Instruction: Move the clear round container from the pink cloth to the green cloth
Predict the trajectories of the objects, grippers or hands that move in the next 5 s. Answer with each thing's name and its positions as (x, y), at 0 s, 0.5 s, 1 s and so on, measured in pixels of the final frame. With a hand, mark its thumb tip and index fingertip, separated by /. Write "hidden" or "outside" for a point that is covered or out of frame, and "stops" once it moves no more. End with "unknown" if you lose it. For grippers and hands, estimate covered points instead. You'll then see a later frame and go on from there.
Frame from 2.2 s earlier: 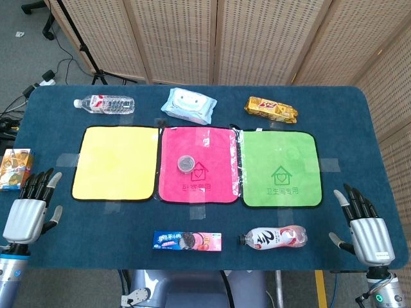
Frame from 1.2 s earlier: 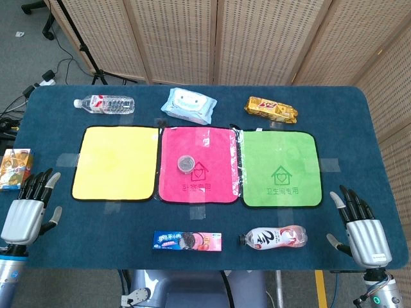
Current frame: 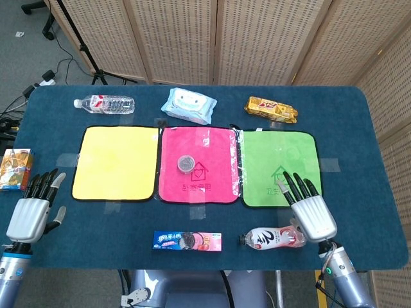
left robot hand: (64, 207)/(64, 174) (65, 207)/(66, 173) (64, 205)/(64, 171) (67, 206)/(68, 172) (69, 206)/(70, 173) (70, 207)/(72, 174) (72, 208)/(73, 175) (73, 209)/(75, 176) (75, 209)/(77, 177) stops
right robot hand: (292, 221)/(279, 182) (263, 196)/(248, 162) (232, 191)/(216, 165) (207, 187)/(195, 166) (190, 182)/(180, 167) (180, 177)/(170, 169) (178, 175)/(167, 169) (179, 173)/(166, 169) (179, 172)/(167, 168) (183, 170)/(174, 165) (192, 168)/(183, 162)

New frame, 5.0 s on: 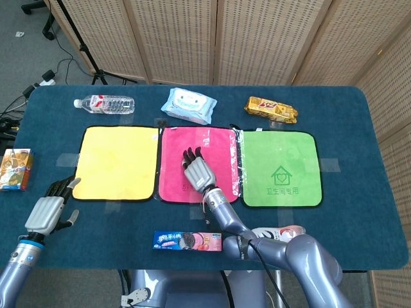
right robot hand: (192, 168)/(183, 162) (202, 165)/(193, 158) (210, 162)/(202, 155) (219, 159)/(212, 152) (228, 158)/(222, 150) (238, 158)/(232, 150) (248, 158)/(242, 151) (258, 157)/(252, 149) (265, 158)/(259, 150) (263, 158)/(253, 147) (264, 170)/(254, 141)

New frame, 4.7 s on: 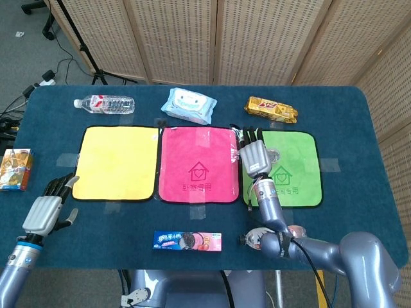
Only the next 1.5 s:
left robot hand: (76, 209)/(78, 177) (72, 208)/(74, 175) (70, 209)/(73, 177) (64, 210)/(66, 177)
right robot hand: (252, 160)/(240, 134) (272, 176)/(264, 146) (311, 204)/(309, 174) (328, 219)/(329, 185)

